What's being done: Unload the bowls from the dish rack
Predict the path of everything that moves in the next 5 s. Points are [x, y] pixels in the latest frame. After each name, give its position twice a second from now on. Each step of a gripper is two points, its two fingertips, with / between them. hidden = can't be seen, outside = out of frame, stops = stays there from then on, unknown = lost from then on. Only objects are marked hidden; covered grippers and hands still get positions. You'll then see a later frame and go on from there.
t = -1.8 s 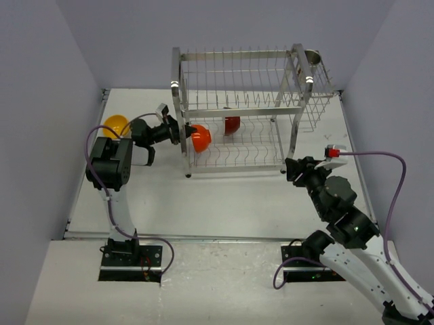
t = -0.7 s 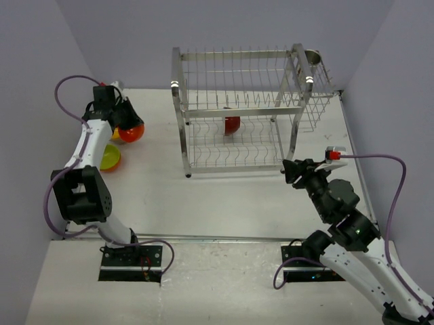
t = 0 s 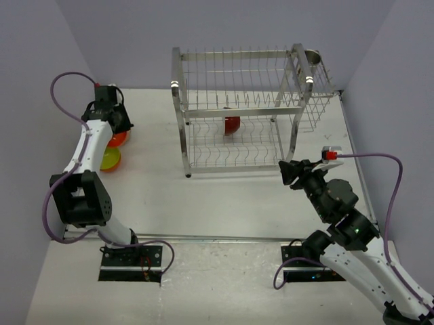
orange bowl: [115, 135] [111, 145] [106, 156] stops
robot's left gripper: [127, 128]/[127, 128] [122, 138]/[122, 138] [117, 149]/[117, 149] [118, 150]/[118, 150] [111, 146]/[118, 143] [139, 112]/[144, 109] [192, 122]/[193, 120] [208, 121]/[208, 119] [218, 124]/[218, 122] [223, 121]/[224, 119] [225, 123]/[226, 121]
robot's right gripper: [281, 161]/[290, 160] [280, 162]/[290, 161] [280, 162]/[290, 161] [280, 163]/[290, 162] [278, 163]/[288, 162] [278, 162]/[288, 161] [287, 159]/[297, 159] stops

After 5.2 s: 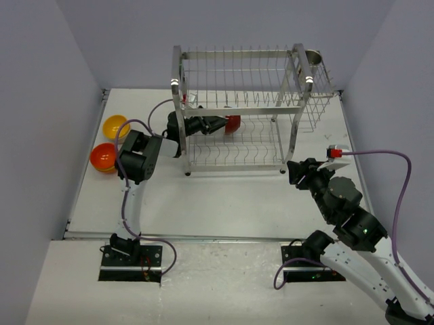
robot's left gripper: [226, 123]/[227, 121] [228, 123]/[229, 121] [231, 121]/[231, 120] [232, 118]/[232, 118] [232, 117]/[232, 117] [228, 116]/[228, 116] [224, 113]/[224, 113] stops

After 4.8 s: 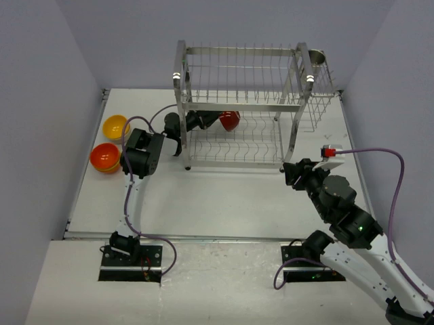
dark red bowl: [229, 118] [229, 118] [229, 120] [225, 119] [215, 115] [205, 110] [190, 108] [167, 107] [135, 114] [115, 125] [114, 126]
robot's left gripper: [222, 113]/[222, 113] [223, 114]/[223, 114] [223, 114]/[223, 114] [224, 116]/[224, 116] [221, 115]/[221, 115] [207, 108]/[207, 108] [191, 102]/[191, 102] [174, 103]/[174, 103] [135, 105]/[135, 105] [124, 117]/[124, 117] [120, 114]/[120, 114]

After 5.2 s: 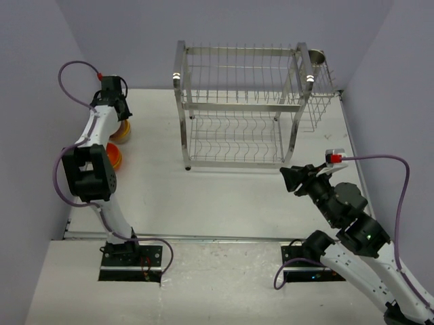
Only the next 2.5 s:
robot's left gripper: [122, 117]/[122, 117] [123, 117]/[123, 117] [124, 119]/[124, 119] [119, 117]/[128, 116] [104, 94]/[117, 90] [115, 114]/[140, 106]
robot's right gripper: [282, 167]/[291, 166] [282, 167]/[291, 166] [281, 167]/[291, 166] [281, 167]/[291, 166] [279, 167]/[293, 165] [278, 165]/[302, 164]

